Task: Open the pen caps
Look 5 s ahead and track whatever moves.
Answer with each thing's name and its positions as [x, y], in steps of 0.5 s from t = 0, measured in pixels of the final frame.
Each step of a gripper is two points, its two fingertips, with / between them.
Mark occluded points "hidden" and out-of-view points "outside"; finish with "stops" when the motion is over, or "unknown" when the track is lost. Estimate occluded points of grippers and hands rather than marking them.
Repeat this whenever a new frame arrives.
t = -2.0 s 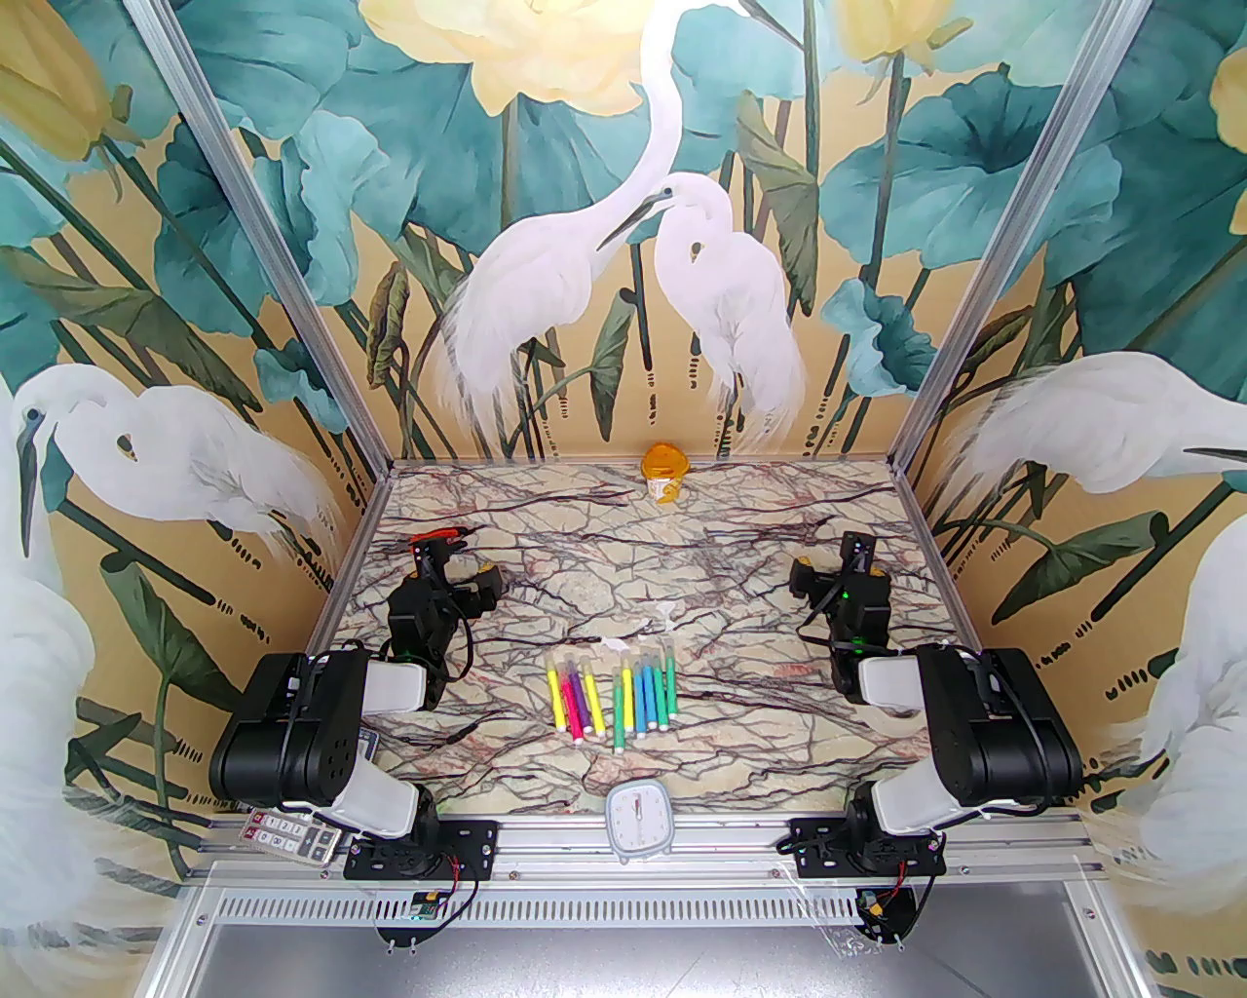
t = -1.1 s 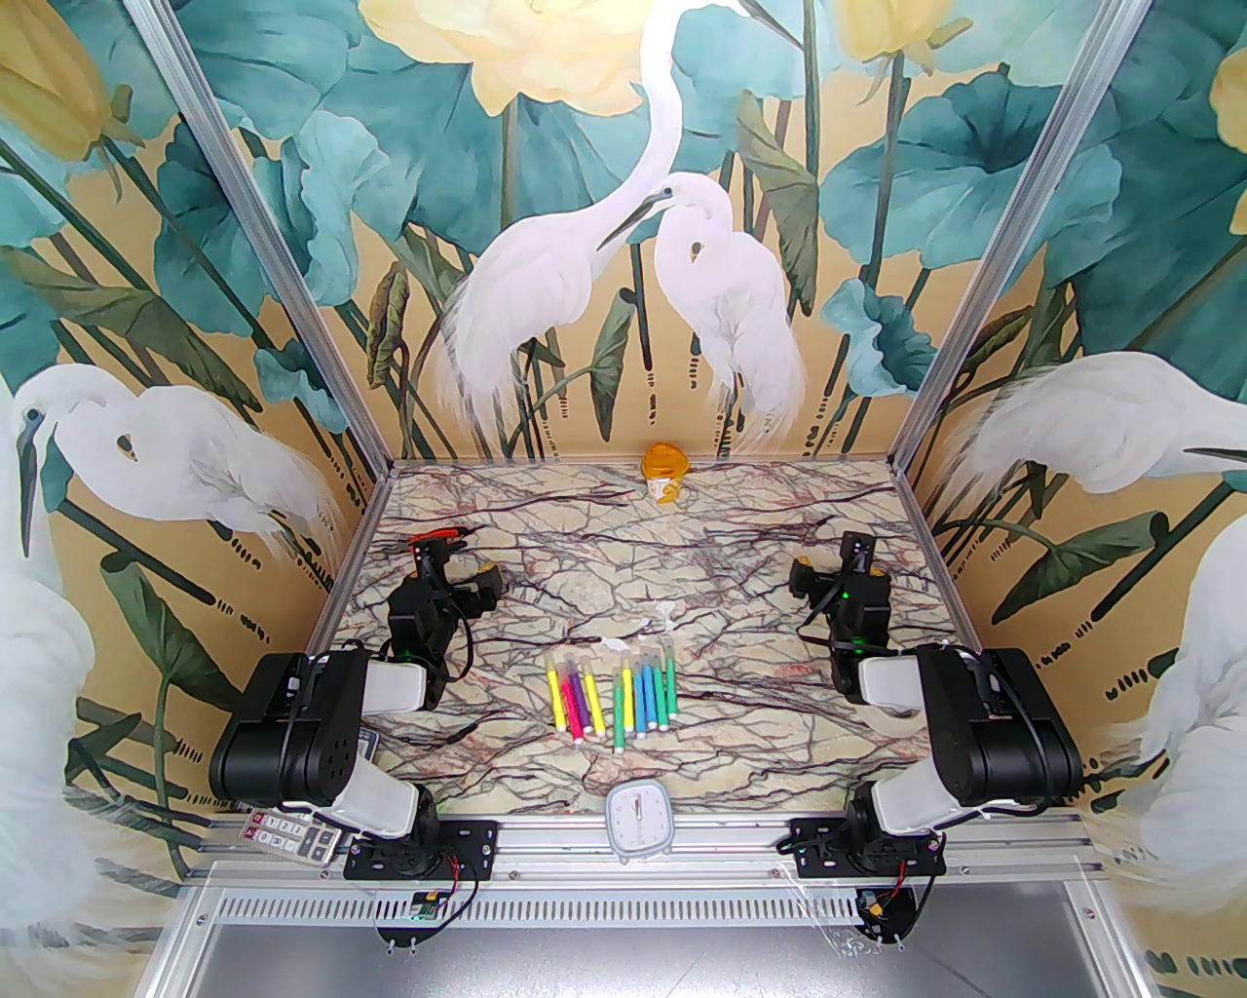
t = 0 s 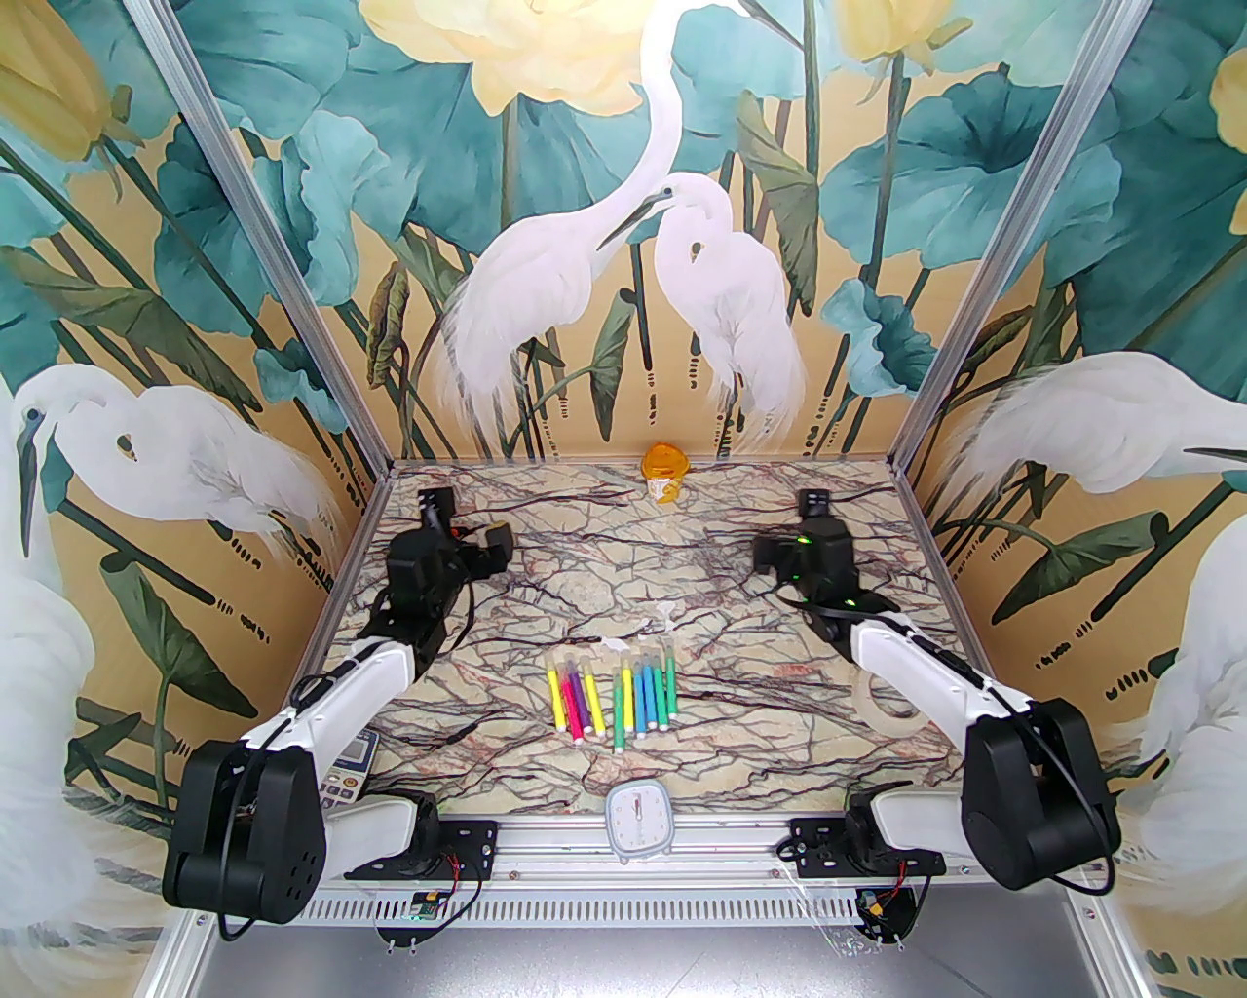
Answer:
green highlighter pen: [670, 684] [670, 684] [670, 684] [670, 684] [673, 684] [678, 684] [678, 684] [674, 675] [664, 652] [663, 637] [662, 635]
clear pen cap: [668, 655] [668, 655] hidden hidden hidden hidden hidden hidden [654, 623] [649, 606] [649, 604]
left gripper: [511, 534]/[497, 526] [553, 568]/[543, 555] [556, 575]/[546, 563] [551, 582]/[542, 570] [551, 580]/[541, 569] [550, 583]/[540, 571] [551, 583]/[541, 571] [562, 584]/[553, 572] [585, 587]/[578, 576] [626, 597]/[621, 585] [644, 600]/[640, 588]
right gripper: [752, 550]/[766, 540] [697, 606]/[711, 597] [660, 654]/[676, 649] [658, 675]/[677, 672] [663, 678]/[681, 674] [667, 678]/[682, 675] [669, 678]/[680, 676] [667, 673]/[677, 670] [660, 658]/[670, 654] [659, 645]/[668, 641] [659, 643]/[668, 639]

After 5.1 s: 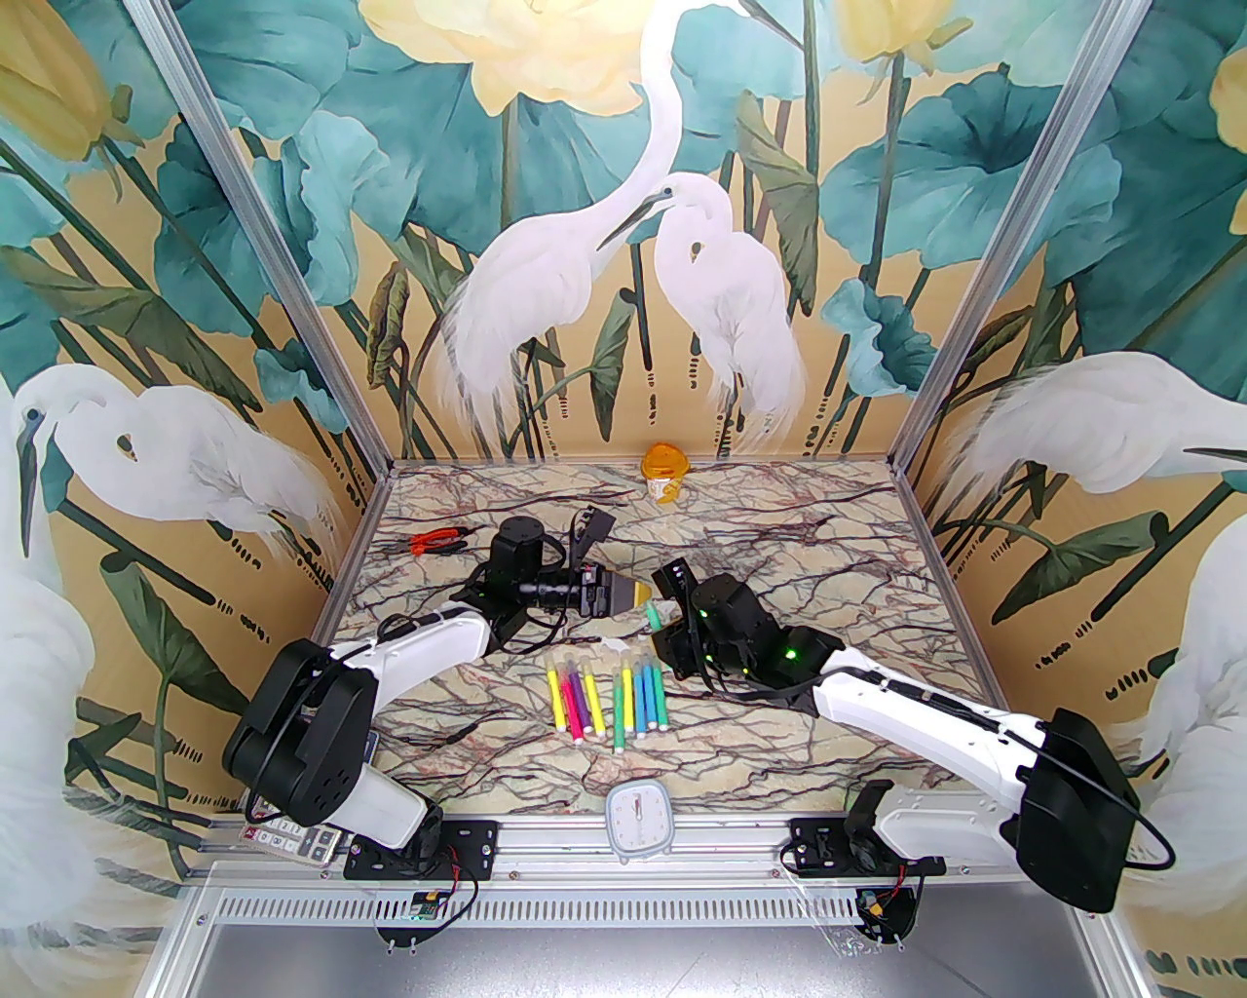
green highlighter pen: [662, 635] [664, 634] [664, 632] [670, 624] [680, 626] [682, 628] [707, 632] [746, 595] [754, 594] [757, 599] [759, 604]
clear pen cap: [649, 604] [650, 603] [651, 599] [655, 589] [661, 587] [659, 583] [606, 534] hidden hidden hidden hidden
left gripper: [647, 600]/[643, 589] [655, 600]/[651, 589] [657, 596]/[654, 589] [655, 583]/[655, 579] [662, 585]/[662, 581] [661, 581]/[661, 577] [608, 536]/[608, 532] [565, 567]/[562, 564] [547, 584]/[543, 582] [548, 589]/[543, 587] [556, 590]/[541, 587]
right gripper: [659, 643]/[668, 639] [660, 642]/[670, 638] [661, 641]/[670, 637] [666, 637]/[676, 634] [678, 637]/[688, 634] [682, 639]/[690, 634] [705, 639]/[713, 634] [742, 603]/[751, 602] [748, 595]/[758, 595] stops

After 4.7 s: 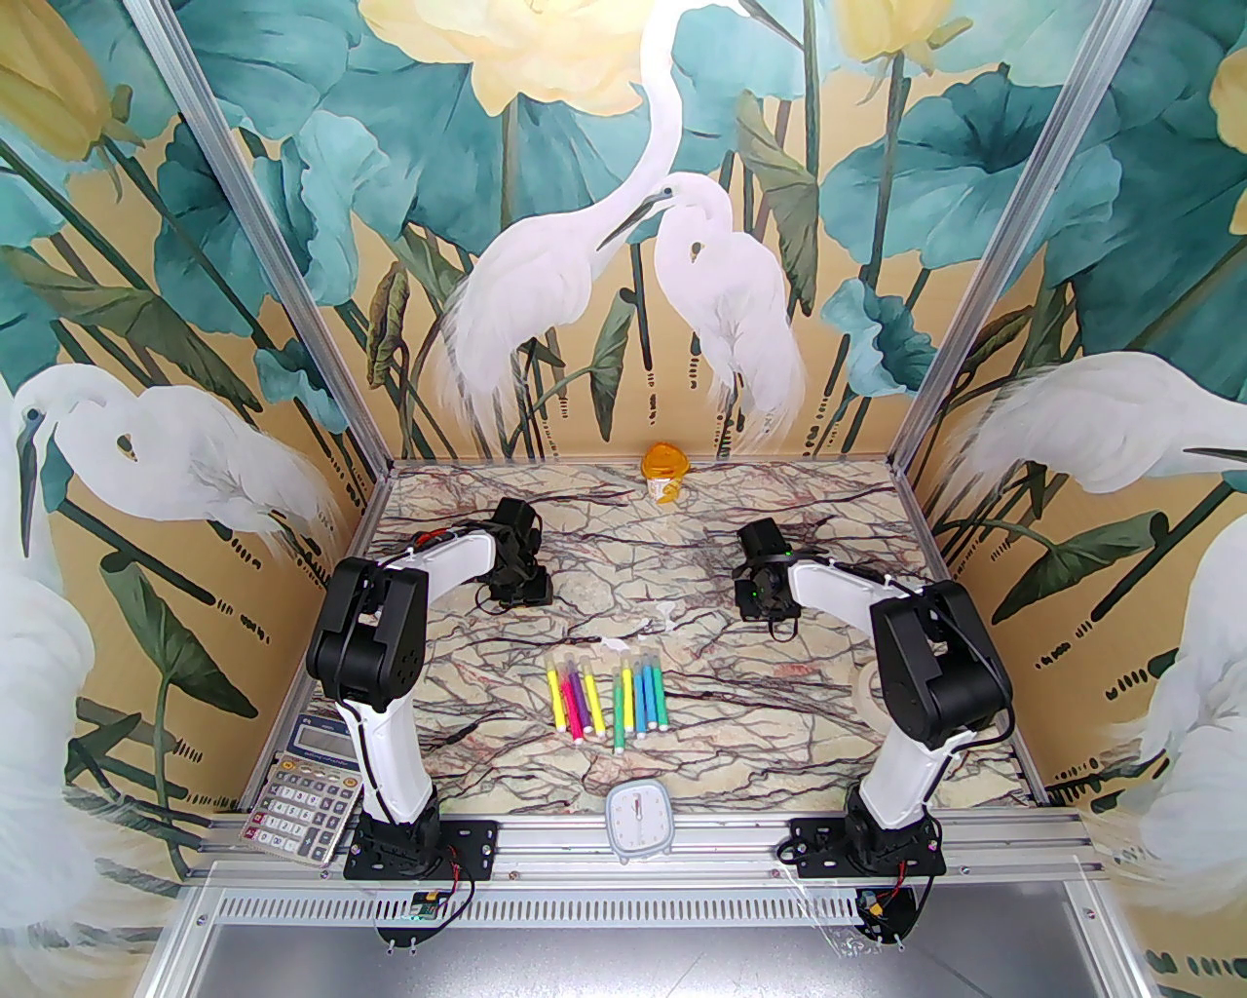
green highlighter pen: [659, 694] [659, 694] [659, 694] [659, 694] [659, 694] [662, 694] [668, 694] [674, 694] [681, 692] [685, 675] [677, 654]
clear pen cap: [655, 661] [655, 661] [655, 661] [655, 661] hidden hidden hidden hidden hidden [674, 628] [665, 620]
left gripper: [551, 589]/[544, 587] [559, 591]/[540, 587] [559, 585]/[544, 577] [559, 581]/[548, 569] [561, 579]/[550, 566] [561, 579]/[551, 565] [561, 579]/[551, 565] [561, 579]/[551, 565] [569, 585]/[561, 571] [598, 598]/[592, 584] [637, 612]/[634, 598]
right gripper: [752, 600]/[762, 600] [746, 602]/[768, 600] [711, 613]/[729, 608] [678, 629]/[694, 622] [657, 666]/[674, 661] [653, 681]/[669, 678] [659, 683]/[673, 680] [666, 685]/[676, 683] [673, 685]/[683, 683] [678, 672]/[688, 669] [673, 657]/[682, 653]

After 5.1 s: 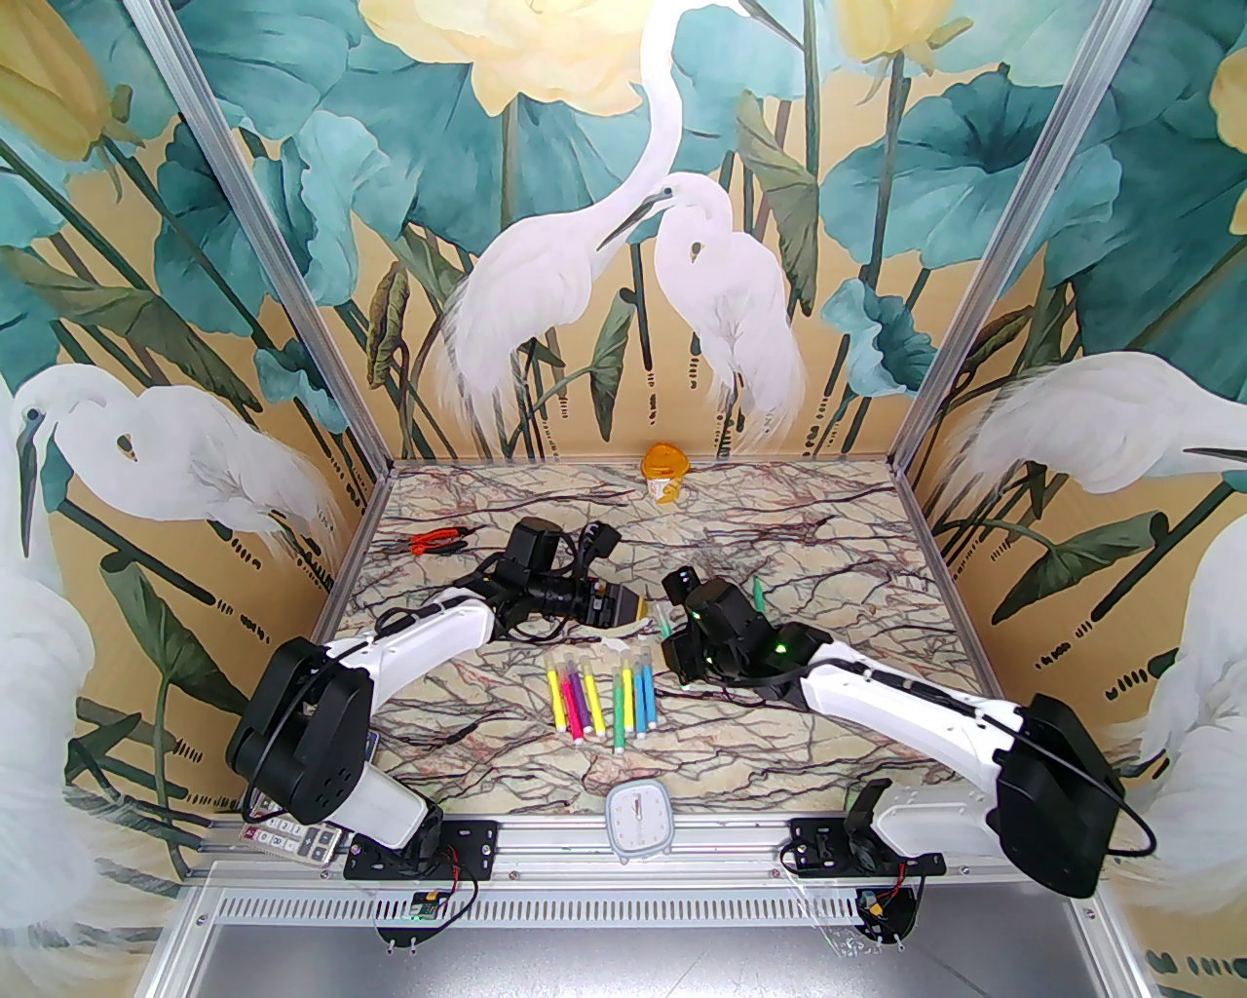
green highlighter pen: [674, 651] [668, 653] [666, 651] [669, 643] [672, 640] [678, 642] [689, 649] [699, 656] [720, 630] [733, 602] [737, 602]
clear pen cap: [662, 618] [656, 620] [655, 617] [658, 608] [660, 604] [655, 592] [642, 565] [629, 539] hidden hidden hidden
left gripper: [645, 614]/[643, 600] [660, 617]/[658, 605] [661, 613]/[661, 606] [662, 604]/[662, 600] [664, 601]/[664, 597] [659, 590]/[659, 586] [645, 564]/[645, 560] [631, 539]/[631, 535] [593, 548]/[592, 544] [544, 573]/[541, 570] [528, 589]/[525, 587]
right gripper: [670, 655]/[680, 651] [662, 653]/[672, 649] [661, 653]/[670, 649] [665, 651]/[675, 648] [669, 650]/[678, 646] [675, 652]/[684, 648] [686, 659]/[696, 654] [697, 666]/[707, 660] [717, 638]/[726, 635] [729, 606]/[739, 605] [732, 602]/[742, 602]

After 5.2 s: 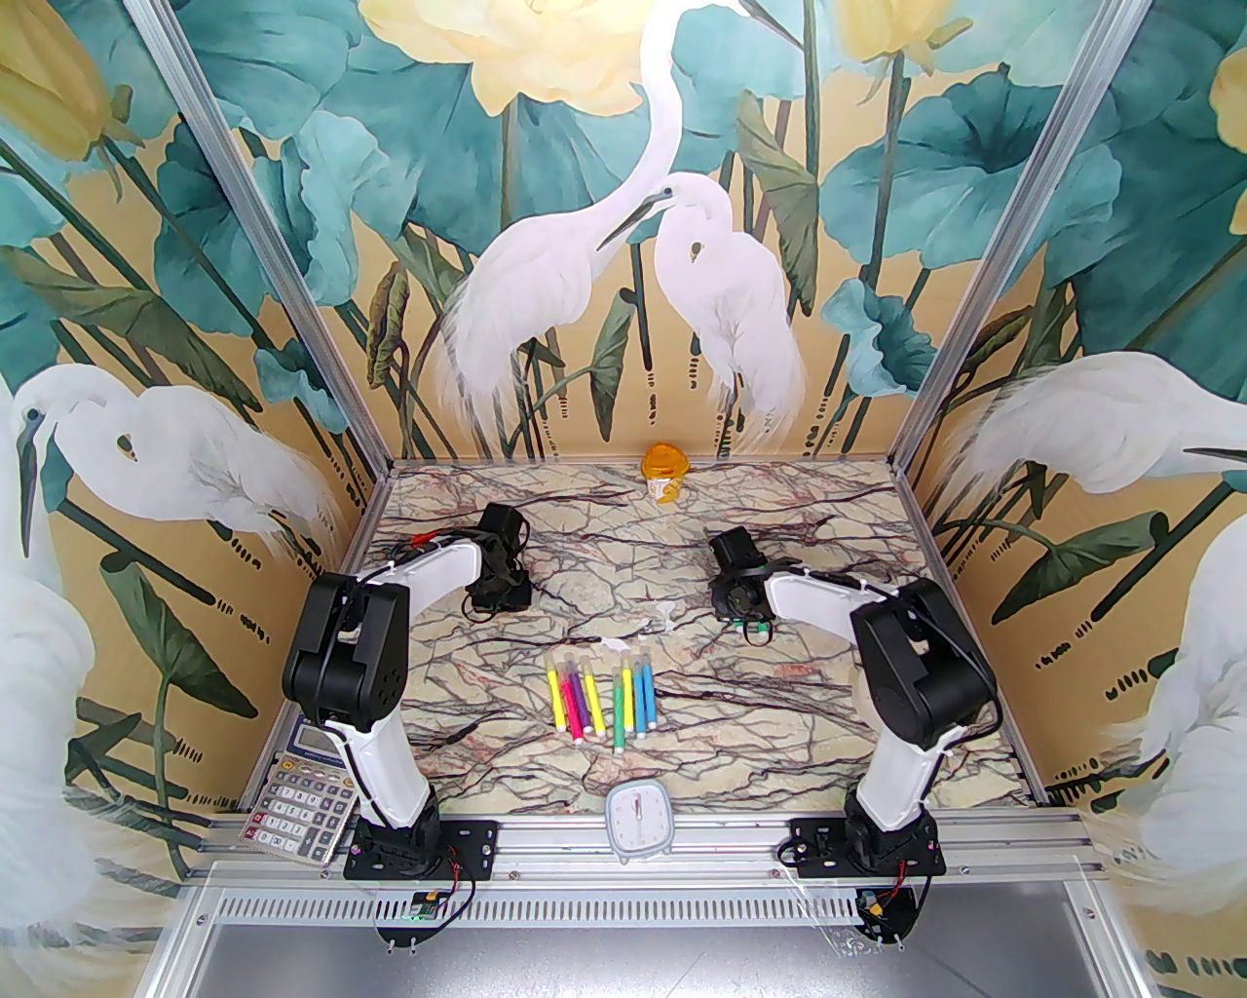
blue highlighter pen: [649, 694] [649, 694] [649, 694] [649, 694] [649, 694] [651, 694] [653, 694] [659, 692] [662, 688] [668, 663] [666, 645]
clear pen cap: [645, 661] [645, 661] [645, 661] [645, 661] [645, 661] hidden hidden hidden hidden [657, 620] [653, 614]
left gripper: [530, 595]/[526, 593] [534, 597]/[528, 595] [538, 598]/[524, 595] [540, 596]/[523, 591] [543, 586]/[528, 578] [548, 585]/[535, 575] [553, 583]/[542, 571] [553, 583]/[542, 571] [561, 583]/[550, 569] [603, 589]/[597, 575] [637, 602]/[634, 589]
right gripper: [733, 604]/[742, 604] [733, 606]/[744, 606] [727, 605]/[748, 605] [718, 603]/[739, 600] [682, 621]/[699, 616] [662, 658]/[680, 653] [643, 694]/[661, 690] [653, 690]/[664, 688] [657, 688]/[666, 684] [664, 667]/[673, 663] [662, 652]/[672, 648]

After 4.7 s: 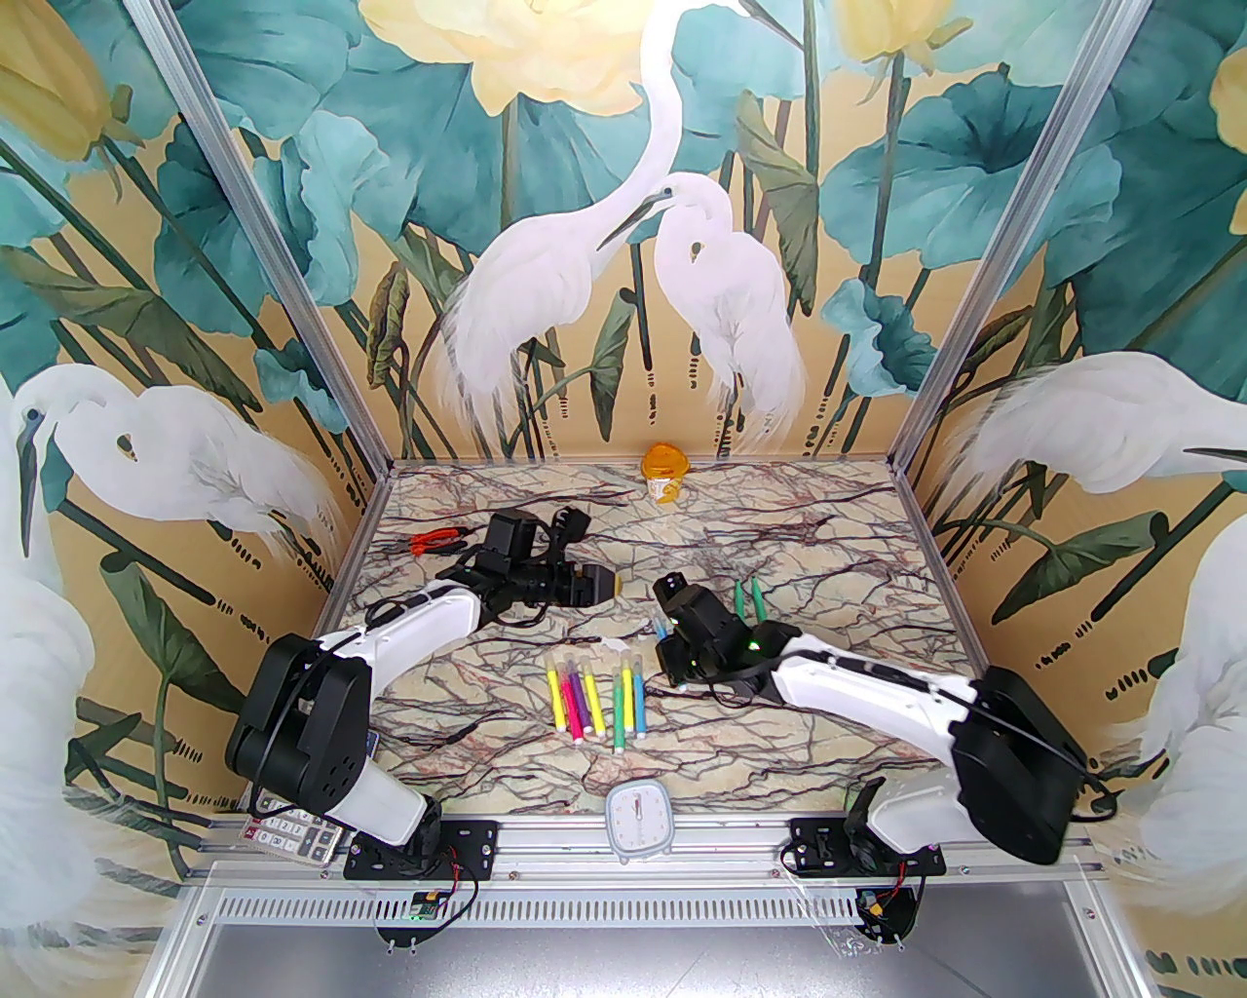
blue highlighter pen: [668, 651] [664, 641] [662, 644] [658, 645] [658, 644] [660, 642] [662, 640] [668, 648] [678, 646] [694, 625] [700, 620]
clear pen cap: [657, 620] [651, 610] [648, 613] [645, 614] [644, 611] [645, 606] [647, 600] [626, 569] [606, 558] hidden hidden
left gripper: [622, 591]/[618, 577] [647, 610]/[645, 597] [651, 612]/[649, 599] [652, 609]/[651, 600] [651, 604]/[651, 599] [651, 600]/[651, 596] [651, 595]/[651, 592] [630, 568]/[630, 564] [608, 558]/[608, 554] [578, 575]/[576, 571] [568, 583]/[564, 581]
right gripper: [664, 659]/[674, 655] [661, 647]/[670, 643] [658, 649]/[668, 645] [654, 650]/[664, 646] [654, 651]/[663, 647] [656, 651]/[666, 647] [660, 649]/[670, 645] [668, 659]/[676, 654] [676, 658]/[686, 652] [691, 632]/[700, 629] [696, 623]/[706, 622]

